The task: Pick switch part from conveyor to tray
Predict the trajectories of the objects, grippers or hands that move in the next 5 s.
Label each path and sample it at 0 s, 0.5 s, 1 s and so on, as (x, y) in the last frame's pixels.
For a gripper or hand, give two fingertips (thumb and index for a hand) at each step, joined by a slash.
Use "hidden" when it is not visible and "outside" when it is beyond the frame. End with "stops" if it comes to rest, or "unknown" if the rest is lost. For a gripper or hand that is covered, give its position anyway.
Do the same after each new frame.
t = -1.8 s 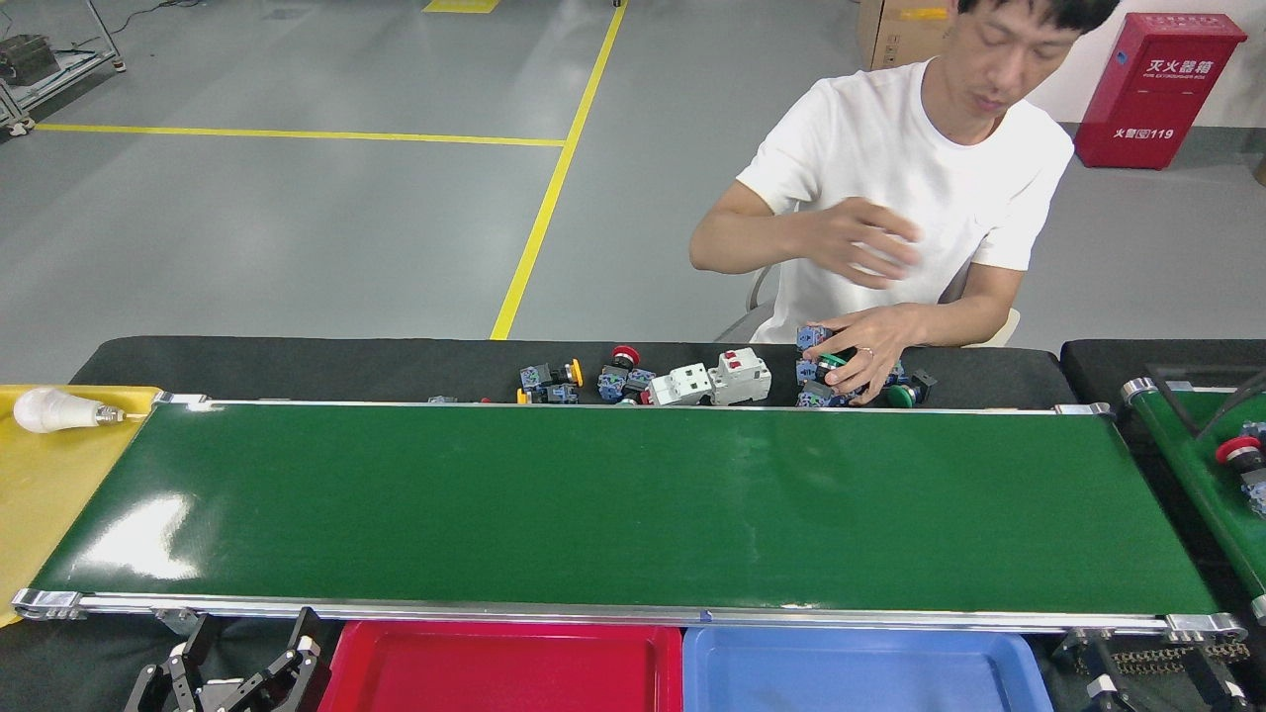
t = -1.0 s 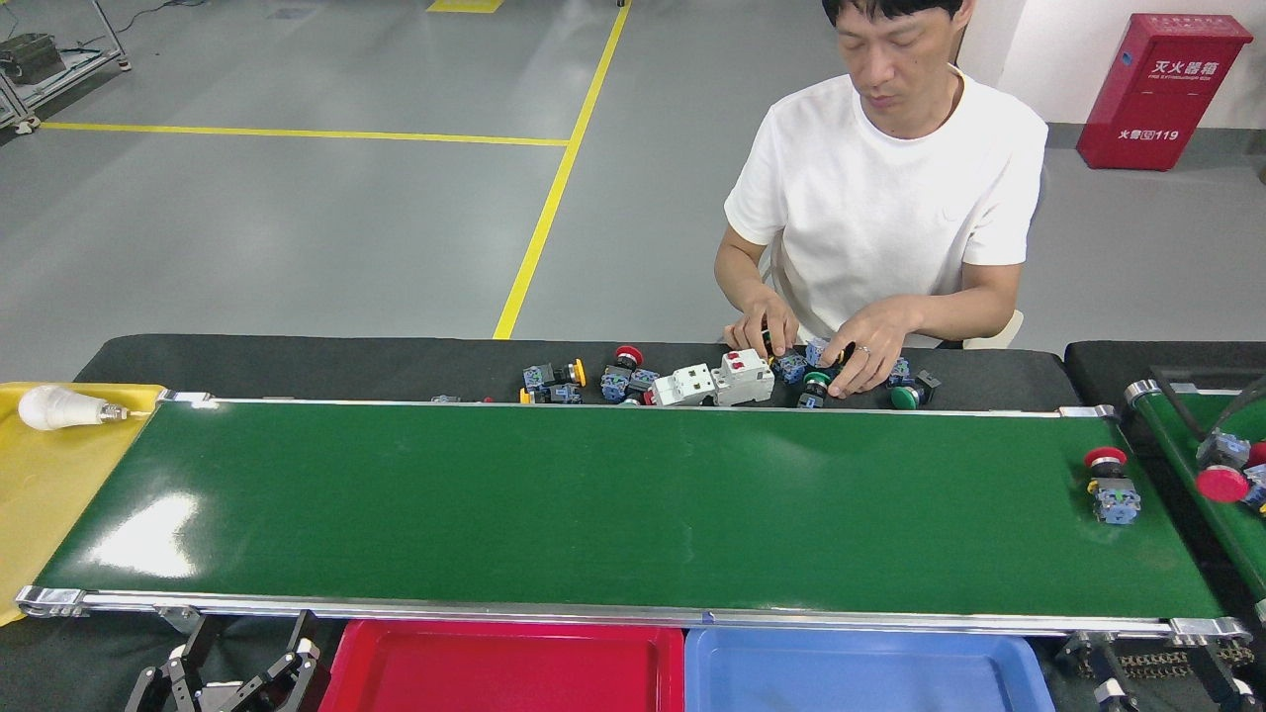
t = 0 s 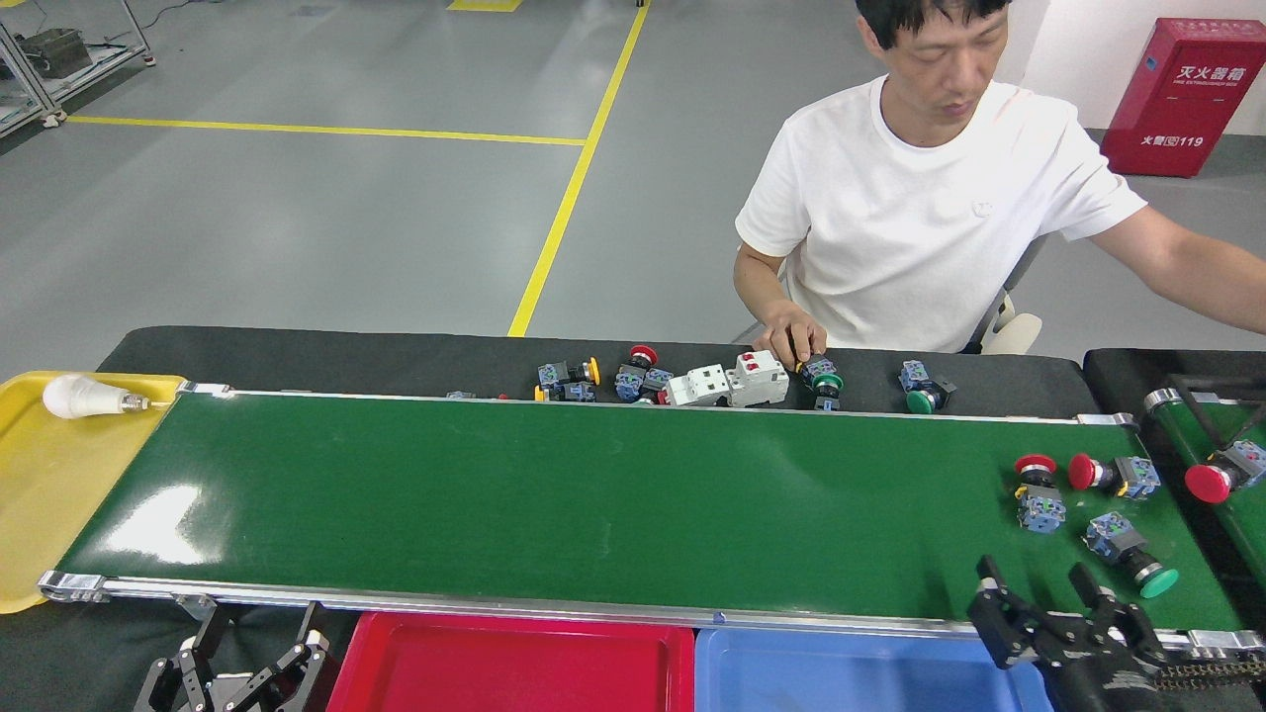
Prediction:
red push-button switch: (1038, 494) (996, 489) (955, 489) (889, 472) (680, 655) (622, 705) stops
red push-button switch: (1114, 475) (1073, 475) (1030, 475) (979, 470) (937, 469) (897, 467) (852, 466) (821, 466) (781, 464) (737, 461) (687, 459)
green push-button switch: (1130, 554) (1084, 552) (1045, 542) (993, 533) (950, 532) (906, 531) (859, 527) (822, 529) (787, 524) (765, 535) (696, 674)
red push-button switch: (1227, 471) (1179, 486) (1135, 490) (1082, 484) (1040, 484) (999, 483) (953, 481) (920, 484) (878, 483) (835, 481) (783, 476)
red push-button switch: hidden hidden (1262, 463) (1247, 470) (1178, 484) (1121, 484) (1074, 484) (1044, 491) (999, 490) (953, 487) (898, 482)
green push-button switch: (827, 394) (830, 394) (834, 392) (872, 387) (1041, 318) (1209, 442) (1167, 497) (1088, 503) (1039, 503) (994, 499) (939, 494)
green push-button switch: (813, 368) (834, 368) (852, 379) (892, 368) (1004, 322) hidden hidden hidden hidden (1193, 510) (1145, 504)
white circuit breaker: (758, 378) (761, 378) (763, 379) (754, 378) (758, 378) (760, 378) (758, 378) (792, 361) hidden hidden hidden
green push-button switch: (924, 388) (925, 388) (936, 391) (1018, 393) (1039, 397) (1041, 398) (1039, 396) (1054, 402) (1062, 405) (1061, 405) (1052, 402)
human hand on the left: (819, 348)/(805, 362) (836, 348)/(823, 367) (860, 371)/(850, 396) (873, 369)/(893, 381) (1003, 315)/(1037, 315) (965, 317)/(991, 308) (841, 316)/(828, 325) (746, 328)/(715, 348) (730, 328)/(702, 353) (676, 312)/(638, 326) (533, 366)/(500, 381)
human hand on the right: outside (910, 342)/(914, 358) (907, 373)/(911, 397) (988, 376)/(989, 404) (1048, 291)/(1051, 333) outside (1048, 316)/(1078, 346) (908, 327)/(909, 359) outside (1143, 336)/(1199, 358) (762, 323)/(750, 337)
robot's left gripper: (228, 614)/(320, 610) (230, 609)/(322, 605) (235, 608)/(326, 606) (230, 613)/(322, 611) (238, 615)/(331, 617) (252, 618)/(343, 620) (262, 623)/(352, 621) (326, 616)/(412, 617) (313, 609)/(403, 615) (295, 605)/(387, 610) (312, 590)/(403, 598)
robot's right gripper: (1070, 569)/(987, 562) (1028, 521)/(947, 504) (977, 498)/(933, 492) (908, 467)/(893, 467) (676, 643)/(659, 665) (679, 645)/outside (955, 542)/(878, 539) (987, 582)/(907, 578) (810, 510)/(771, 514) (760, 505)/(746, 508) (687, 666)/outside

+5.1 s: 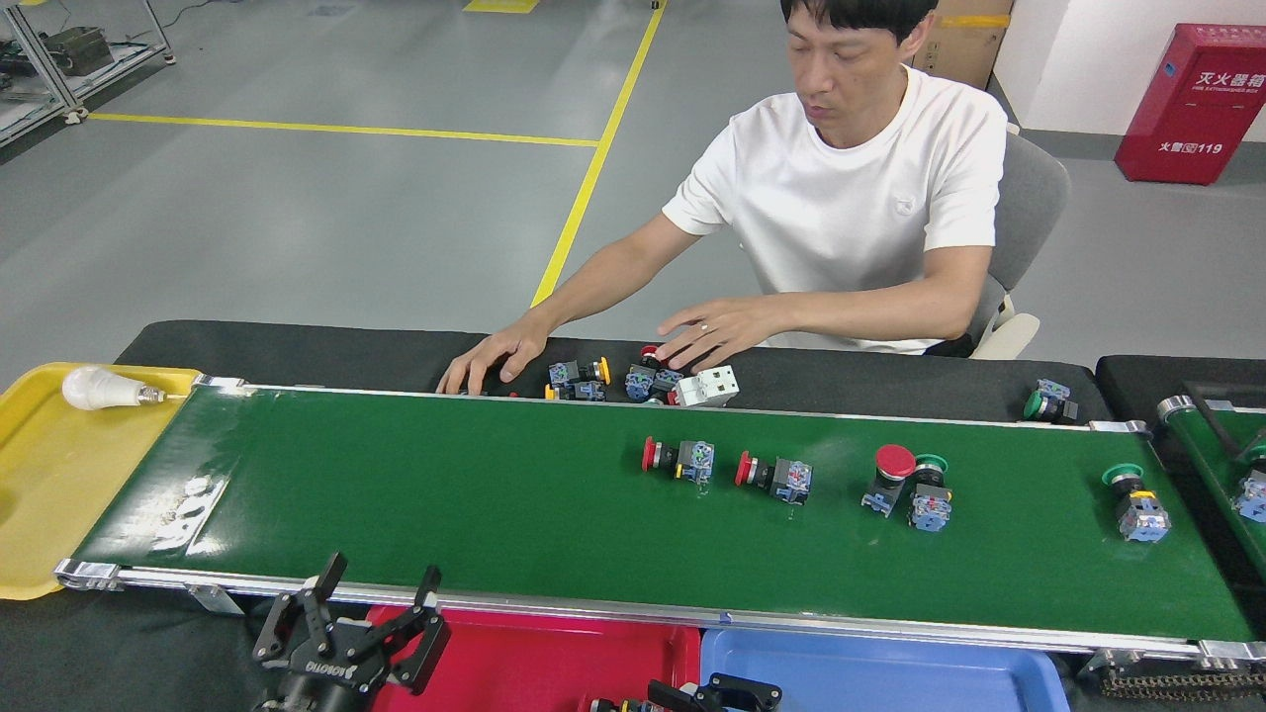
red push-button switch: (678, 459) (627, 457) (573, 456) (538, 450) (492, 452) (449, 557) (444, 660) (452, 662) (448, 663) stops
red push-button switch: (773, 475) (722, 473) (666, 469) (624, 467) (587, 466) (553, 463) (514, 462) (473, 461) (431, 460) (390, 457) (368, 448)
red push-button switch: (888, 481) (833, 474) (773, 469) (729, 466) (690, 464) (656, 463) (614, 463) (571, 462) (530, 462) (483, 461) (439, 459)
green push-button switch: (930, 492) (874, 484) (814, 479) (771, 477) (734, 476) (699, 475) (658, 475) (617, 474) (576, 473) (529, 471) (486, 469)
green push-button switch: (1135, 502) (1076, 492) (1014, 482) (970, 480) (932, 480) (905, 484) (838, 528) (706, 616) (621, 664) stops
green mushroom-head switch: (1254, 485) (1173, 492) (1099, 479) (1047, 477) (1004, 478) (970, 480) (929, 479) (885, 478) (840, 474) (790, 470) (744, 467)
white circuit breaker: hidden (1261, 471) (1229, 469) (1183, 479) (1116, 487) (1051, 493) (1009, 495) (966, 493) (921, 489) (871, 484) (824, 481)
white circuit breaker: (704, 388) (692, 386) (678, 386) (678, 386) (683, 386) (693, 386) (716, 387) (755, 378) (805, 358) (855, 309) hidden
red mushroom-head switch: (481, 394) (488, 377) (514, 358) (510, 335) (742, 318) (1135, 393) (1220, 503) (1147, 534) (1084, 531) (1030, 524) (981, 521)
yellow push-button switch: (574, 392) (562, 391) (560, 384) (541, 357) (775, 335) (1058, 326) hidden (1244, 484) (1172, 501) (1101, 501) (1054, 497)
yellow mushroom-head switch: (580, 372) (566, 374) (565, 373) (545, 361) (791, 347) (1088, 338) hidden hidden (1249, 461) (1203, 481) (1124, 501)
red push-button switch: (645, 372) (630, 376) (615, 383) (610, 380) (615, 382) (628, 388) (655, 390) (690, 390) (815, 332) (1129, 375) (1242, 445)
green mushroom-head switch: (672, 382) (658, 384) (647, 382) (647, 382) (651, 382) (662, 384) (683, 391) (712, 394) (833, 343) hidden (1260, 439)
green push-button switch: (1050, 401) (1032, 395) (1017, 388) (1015, 388) (1021, 390) (1035, 397) (1041, 399) (1039, 398) (1033, 395) (1022, 391) (1019, 390)
human hand on the left: (506, 378)/(475, 394) (508, 376)/(470, 381) (538, 331)/(498, 357) (513, 313)/(491, 337) (584, 333)/(552, 353) (682, 370)/(641, 393) (696, 378)/(673, 403) (725, 376)/(714, 404) (836, 310)/(858, 346) (1126, 353)/(1151, 390) (1168, 324)/(1195, 361)
human hand on the right: (683, 320)/(657, 332) (577, 360)/(555, 395) (558, 347)/(529, 368) (534, 322)/(505, 337) (754, 303)/(755, 331) (1137, 377)/(1160, 403) (1005, 409)/(1010, 424) (772, 350)/(767, 380) (828, 349)/(817, 373) (875, 296)/(865, 326) (1128, 263)/(1135, 273)
robot's left gripper: (337, 569)/(425, 580) (447, 484)/(520, 513) (514, 457)/(580, 492) (501, 439)/(565, 466) (520, 441)/(524, 443) (446, 533)/(454, 536) (399, 619)/(474, 665) (253, 577)/(340, 585) (335, 522)/(413, 531) (360, 470)/(434, 477) (370, 440)/(386, 442)
robot's right gripper: (676, 678)/outside (755, 540)/(699, 579) (951, 577)/(879, 574) (968, 562)/(892, 555) (955, 519)/(883, 509) (928, 483)/(904, 480) (879, 486)/(862, 487) (689, 625)/(627, 684) (662, 611)/(601, 672) (903, 506)/(822, 504) (906, 526)/(824, 522)

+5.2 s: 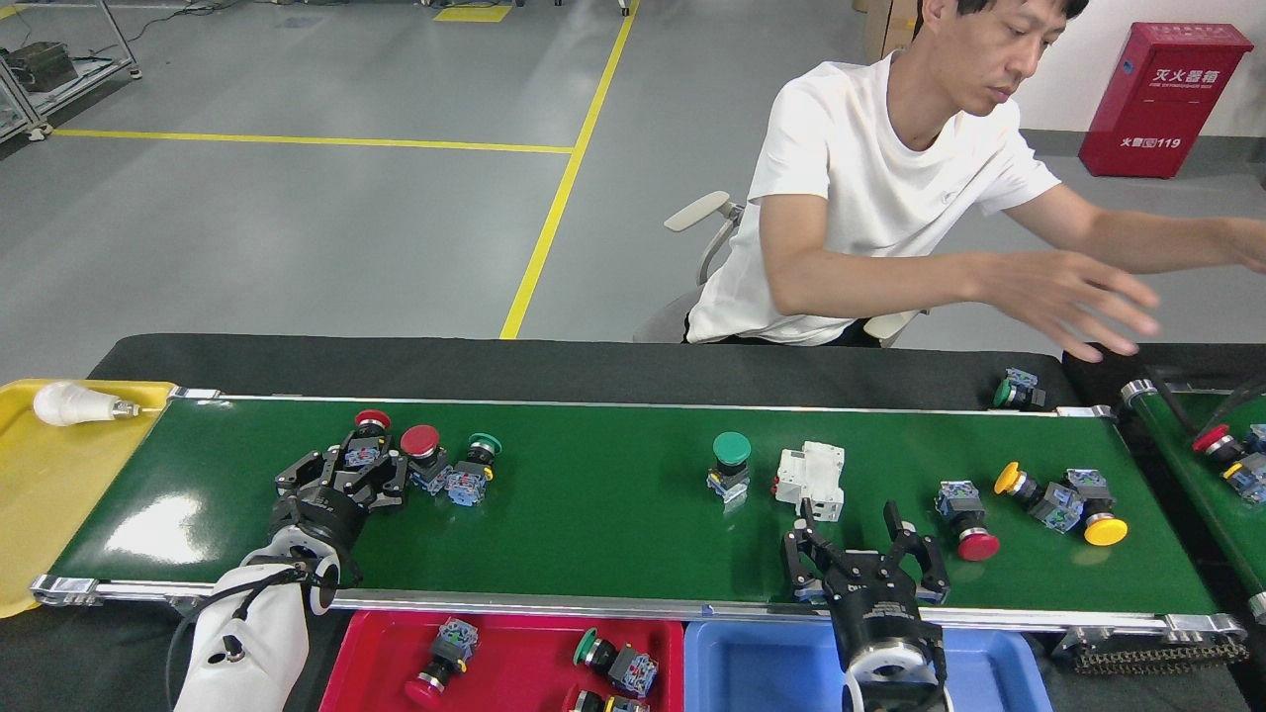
red push-button switch: (605, 706) (625, 706) (629, 708) (619, 708) (617, 708) (607, 708) (606, 708) (614, 708) (626, 708) stops
red push-button switch: (443, 663) (463, 651) (467, 651) (459, 665) (456, 665) (447, 668) (445, 666) (455, 660) (465, 653) (466, 649) (455, 653)
red push-button switch: (364, 445) (394, 495) (411, 650) (396, 680) (393, 682) (386, 684) (384, 684) (394, 679) (405, 671) stops
red push-button switch: (425, 459) (451, 483) (447, 494) (393, 498) (347, 496) (289, 493) (264, 475) (297, 490) (401, 603) (533, 678) (573, 683)
green push-button switch: (473, 469) (476, 459) (434, 457) (381, 459) (338, 457) (281, 457) (248, 447) (283, 455) (389, 556) (503, 638) (518, 671)
green push-button switch: (615, 663) (635, 661) (637, 664) (631, 667) (629, 667) (621, 668) (617, 664) (626, 663) (636, 663) stops
green mushroom-head switch: (730, 467) (711, 469) (673, 467) (619, 465) (573, 463) (517, 463) (472, 461) (444, 456) (420, 448) (386, 443) (333, 444)
white circuit breaker: (809, 481) (803, 477) (799, 496) (767, 661) (834, 689) (858, 696) (853, 692) (856, 696) hidden hidden hidden
white circuit breaker: hidden hidden hidden hidden (1257, 471) (1231, 477) (1170, 491) (1126, 497) (1096, 506) (1058, 509) (999, 500)
red mushroom-head switch: (965, 520) (946, 530) (909, 532) (854, 526) (804, 522) (744, 518) (695, 512) (664, 511) (634, 509) (596, 506) (543, 504)
yellow push-button switch: (1038, 496) (1024, 510) (988, 510) (931, 504) (883, 500) (823, 494) (775, 490) (745, 490) (722, 483) (693, 470) (642, 468)
yellow mushroom-head switch: (1094, 506) (1081, 522) (1045, 524) (986, 516) (939, 512) (877, 506) (828, 500) (797, 500) (776, 501) (750, 530) (698, 606)
red push-button switch: (1234, 461) (1248, 494) (1163, 527) (1107, 520) (1057, 514) (995, 506) (943, 500) (913, 502) (886, 505) (846, 505) (791, 500)
green mushroom-head switch: (1260, 439) hidden (1252, 489) (1164, 526) (1113, 522) (1051, 512) (996, 506) (967, 508) (939, 514) (900, 514) (845, 508)
red mushroom-head switch: hidden hidden hidden hidden hidden hidden (610, 257) (916, 332) (1107, 440) (1132, 519) (1072, 510)
green push-button switch: (1019, 390) (1053, 404) (1060, 405) (1050, 401) (1046, 399) (1031, 394) (1023, 392) (1036, 395) (1059, 405) (1067, 409) (1038, 398)
human hand on the left: (1127, 287)/(1159, 324) (661, 280)/(657, 306) (616, 327)/(600, 340) outside outside outside (606, 243)/(610, 275) (903, 310)/(921, 354) (1041, 351)/(1034, 384) (1035, 358)/(1042, 381) (1066, 376)/(1085, 399)
human hand on the right: (1250, 261)/(1264, 257) (1238, 321)/(1247, 326) (702, 289)/(675, 309) (498, 328)/(470, 346) (464, 328)/(435, 350) (451, 332)/(419, 354) (591, 299)/(566, 319) (802, 331)/(777, 340) (847, 342)/(819, 348) outside outside
robot's left gripper: (377, 441)/(379, 441) (407, 490)/(412, 492) (410, 633)/(447, 653) (255, 611)/(345, 626) (214, 577)/(302, 578) (227, 504)/(307, 503) (256, 467)/(291, 467) (298, 457)/(306, 459) (405, 621)/(413, 626) (450, 654)/outside (248, 606)/(334, 617)
robot's right gripper: (889, 508)/(810, 507) (811, 467)/(788, 468) (804, 496)/(781, 500) (767, 648)/(748, 671) (843, 680)/(819, 710) (905, 665)/outside (934, 536)/(866, 562) (939, 569)/(861, 571) (813, 487)/(766, 491) (767, 493)/(755, 495) (678, 622)/(658, 647)

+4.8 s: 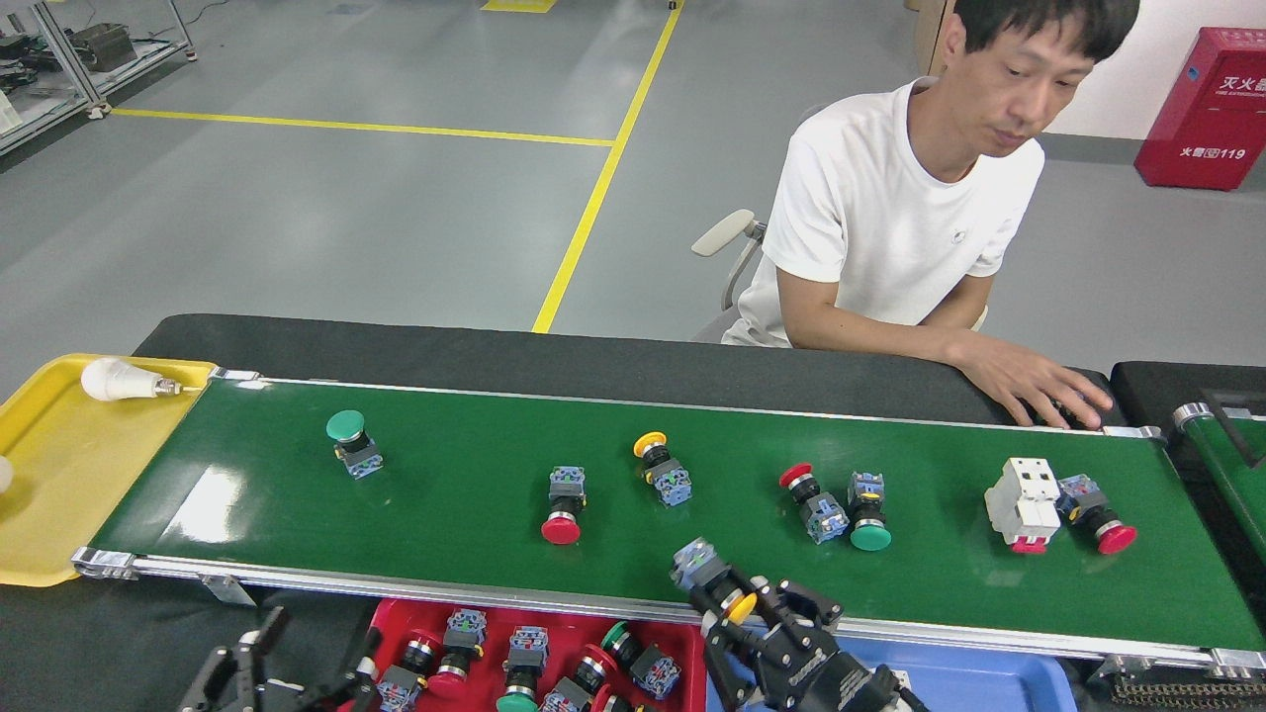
red push-button switch: (629, 708) (622, 702) (607, 698) (593, 698) (608, 696) (626, 694) (629, 694) (621, 696) (615, 696) stops
red push-button switch: (459, 651) (449, 656) (430, 664) (414, 672) (432, 662) (453, 651) (457, 651) (449, 656) (441, 661) stops
red push-button switch: (408, 672) (396, 677) (379, 685) (364, 691) (381, 683) (401, 673) (405, 671) (396, 678) (390, 680) stops
red push-button switch: (578, 684) (567, 682) (549, 683) (534, 685) (550, 682) (569, 677) (573, 677) (566, 680) (560, 682) stops
green push-button switch: (522, 670) (512, 673) (495, 676) (480, 678) (497, 674) (517, 668) (520, 669) (513, 672) (506, 674) stops
green push-button switch: (641, 659) (632, 657) (615, 658) (599, 660) (616, 658) (636, 657) (639, 657) (631, 661) (627, 661) stops
green mushroom-head switch: (354, 443) (300, 447) (231, 459) (183, 467) (243, 508) (365, 624) (423, 708) hidden hidden hidden hidden
white circuit breaker: hidden hidden hidden (827, 685) (829, 686) hidden hidden hidden (858, 694) (848, 690) (848, 689)
white circuit breaker: (1023, 504) (964, 495) (892, 483) (824, 475) (802, 477) (793, 478) (769, 484) (824, 675) (930, 682) (941, 691) (950, 693)
red mushroom-head switch: (564, 504) (511, 504) (445, 509) (382, 515) (362, 505) (347, 491) (317, 487) (262, 492) (211, 492) (188, 492) (208, 497)
yellow push-button switch: (663, 469) (611, 466) (548, 467) (487, 471) (468, 465) (455, 456) (424, 453) (371, 455) (324, 457) (269, 460) (267, 467)
yellow mushroom-head switch: (714, 581) (674, 644) (649, 682) hidden hidden hidden hidden hidden hidden hidden hidden
red push-button switch: (813, 502) (758, 496) (692, 492) (628, 490) (606, 489) (588, 486) (556, 485) (502, 485) (452, 485) (396, 485) (352, 483)
green mushroom-head switch: (866, 510) (811, 504) (745, 498) (682, 494) (658, 494) (639, 493) (606, 490) (551, 490) (502, 490) (446, 490) (401, 489)
red mushroom-head switch: (1096, 514) (1035, 503) (961, 488) (894, 477) (875, 485) (860, 490) (829, 485) (774, 483) (725, 479) (668, 476) (623, 475)
green push-button switch: (1058, 405) (1008, 387) (950, 366) (905, 342) (924, 326) (949, 321) (949, 314) (930, 307) (916, 297) (904, 298) (905, 301)
human hand on the left: (1084, 384)/(1110, 405) (1037, 364)/(1048, 388) (963, 355)/(978, 378) (892, 344)/(928, 362) (910, 317)/(942, 349) (927, 308)/(958, 343) (926, 298)/(951, 311) (924, 289)/(930, 312) (916, 281)/(910, 303) (900, 287)/(895, 307) (900, 292)/(896, 311)
human hand on the right: outside outside outside (877, 308)/(900, 317) (925, 285)/(947, 302) (973, 297)/(977, 328) (969, 298)/(974, 322) (948, 291)/(944, 311) (941, 283)/(933, 305) (923, 286)/(918, 307) (919, 288)/(916, 311)
robot's left gripper: (323, 615)/(406, 642) (230, 541)/(313, 543) (197, 477)/(277, 470) (205, 469)/(208, 469) (260, 450)/(277, 452) (397, 628)/(437, 664) (344, 614)/(421, 658) (202, 592)/(289, 599) (166, 508)/(252, 504) (162, 482)/(192, 481) (205, 482)/(209, 482)
robot's right gripper: (736, 558)/(721, 566) (633, 636)/outside (774, 498)/(702, 525) (817, 501)/(736, 512) (859, 522)/(777, 524) (814, 467)/(801, 467) (762, 474)/(756, 476) (814, 664)/(807, 672) (957, 655)/(900, 692) (946, 533)/(886, 564) (986, 478)/(898, 468)

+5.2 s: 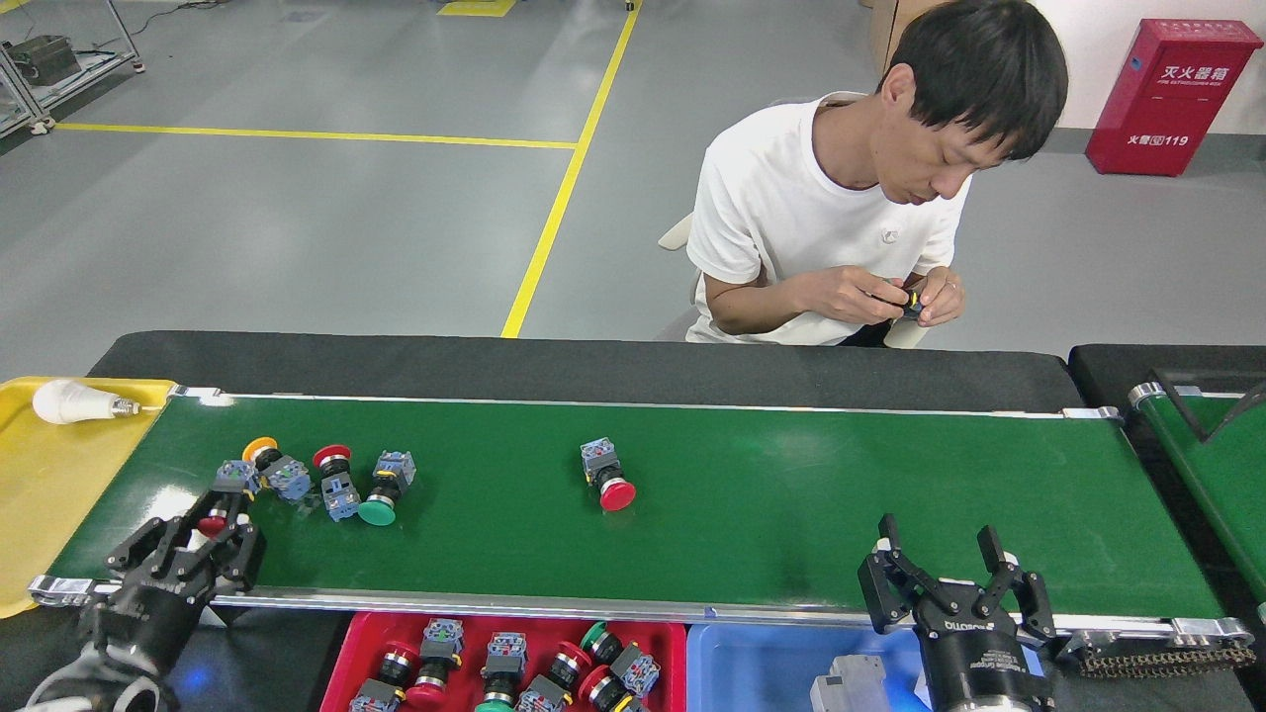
red push-button switch: (435, 663) (441, 661) (438, 664) (431, 667) (424, 670) (411, 675) (409, 677) (418, 673) (425, 671) stops
red push-button switch: (384, 682) (390, 680) (384, 681) (377, 682) (371, 685) (359, 690) (357, 690) (365, 687) (372, 686) stops
green push-button switch: (500, 674) (506, 675) (504, 677) (498, 679) (491, 680) (478, 683) (476, 683) (485, 681) (492, 680) (499, 680) (505, 681)
red mushroom-head switch: (225, 500) (333, 645) (412, 690) (405, 697) (399, 699) (388, 704) (386, 704) (393, 701) (399, 700) (386, 699) (360, 699)
yellow push-button switch: (279, 471) (256, 469) (207, 470) (159, 474) (109, 480) (40, 507) (7, 521) (9, 516) (16, 511) stops
red push-button switch: (336, 483) (305, 479) (258, 480) (208, 484) (158, 490) (95, 495) (64, 495) (62, 492) (69, 488) stops
green mushroom-head switch: (386, 489) (354, 485) (306, 486) (258, 490) (207, 494) (148, 506) (167, 549) (246, 611) (381, 674) (448, 700) (452, 702)
red mushroom-head switch: (607, 475) (576, 473) (529, 474) (480, 475) (430, 476) (368, 482) (320, 485) (289, 482) (257, 478) (221, 475) (182, 474)
green push-button switch: (908, 303) (918, 319) (913, 320) (905, 317) (893, 310) (867, 300) (860, 295) (872, 296) (881, 299) (898, 319) (920, 350)
human hand on the left: (904, 295)/(900, 312) (910, 303)/(920, 333) (905, 304)/(913, 338) (896, 299)/(904, 330) (879, 290)/(891, 319) (851, 279)/(865, 305) (843, 276)/(858, 299) (858, 278)/(872, 299) (867, 281)/(881, 301) (881, 288)/(888, 310) (880, 290)/(878, 311)
human hand on the right: (922, 289)/(918, 312) (945, 301)/(933, 333) (938, 303)/(924, 339) (927, 301)/(914, 338) (910, 293)/(904, 331) (879, 282)/(881, 318) (872, 280)/(872, 314) (886, 282)/(881, 316) (896, 285)/(890, 318) (906, 301)/(911, 336) (917, 326)/(939, 364)
robot's left gripper: (228, 490)/(232, 491) (337, 648)/(349, 656) (335, 662)/outside (132, 644)/(224, 645) (115, 550)/(206, 543) (129, 499)/(217, 492) (160, 499)/(165, 499) (235, 557)/(244, 559) (391, 682)/(422, 705) (403, 681)/outside (248, 645)/(339, 666)
robot's right gripper: (983, 524)/(891, 513) (1051, 567)/(958, 561) (1082, 579)/(989, 571) (1043, 610)/(956, 608) (1133, 577)/(1040, 567) (1086, 535)/(996, 536) (1078, 536)/(988, 543) (1124, 559)/(1027, 557) (1146, 563)/(1046, 558) stops

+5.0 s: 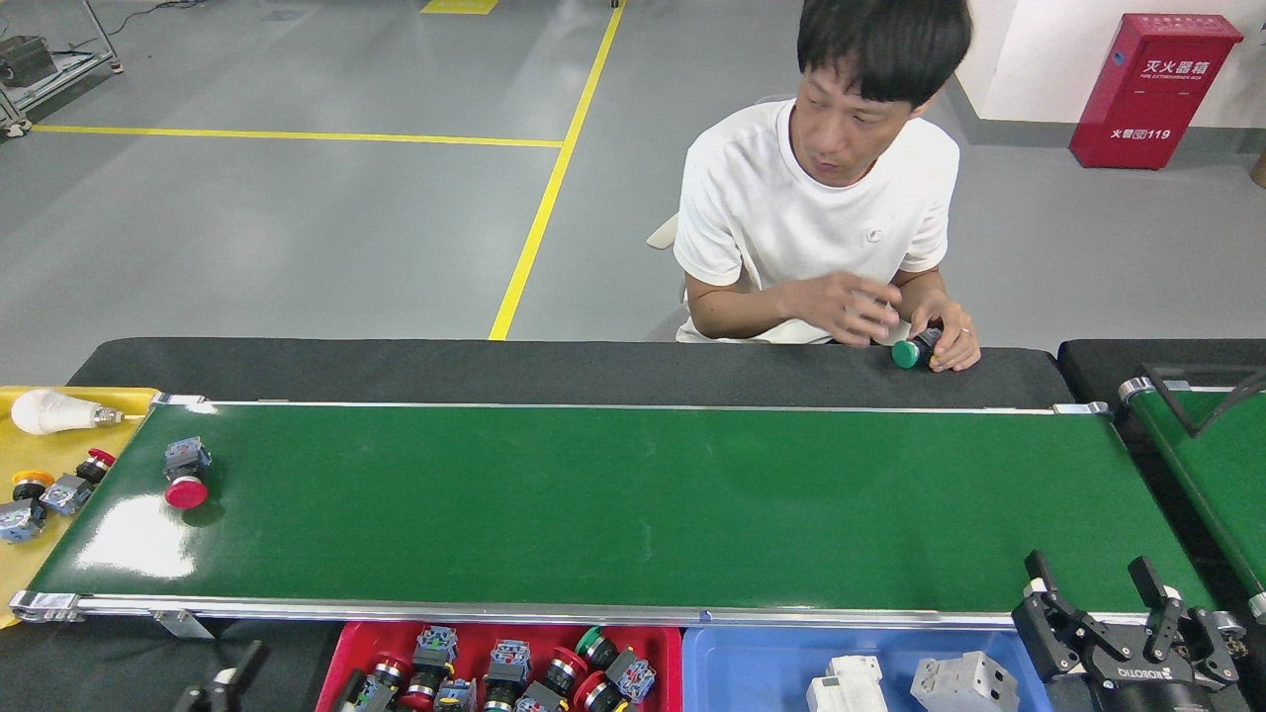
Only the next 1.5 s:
red push-button switch: (429, 668) (409, 678) stops
red push-button switch: (380, 684) (354, 694) stops
white circuit breaker: (963, 686) (943, 676) stops
red mushroom-head switch: (362, 698) (342, 706) stops
yellow push-button switch: (24, 506) (2, 522) hidden hidden
red push-button switch: (79, 483) (41, 505) (24, 518) (16, 518)
red mushroom-head switch: (188, 473) (109, 491) (50, 500) (24, 520)
green push-button switch: (918, 348) (952, 378) (963, 374) (967, 382)
human hand on the left: (898, 295)/(894, 322) (660, 232)/(673, 182) (464, 321)/(451, 353) (53, 455)/(20, 439)
human hand on the right: (916, 322)/(936, 362) (934, 372)/(974, 388) (943, 382)/(985, 388) (831, 291)/(863, 301)
robot's left gripper: (265, 647)/(355, 672) (166, 643)/(257, 640) (120, 640)/(215, 632) (128, 629)/(224, 618)
robot's right gripper: (1138, 566)/(1040, 559) (1133, 564)/(1035, 559) (1121, 564)/(1024, 559) (1104, 563)/(1010, 563)

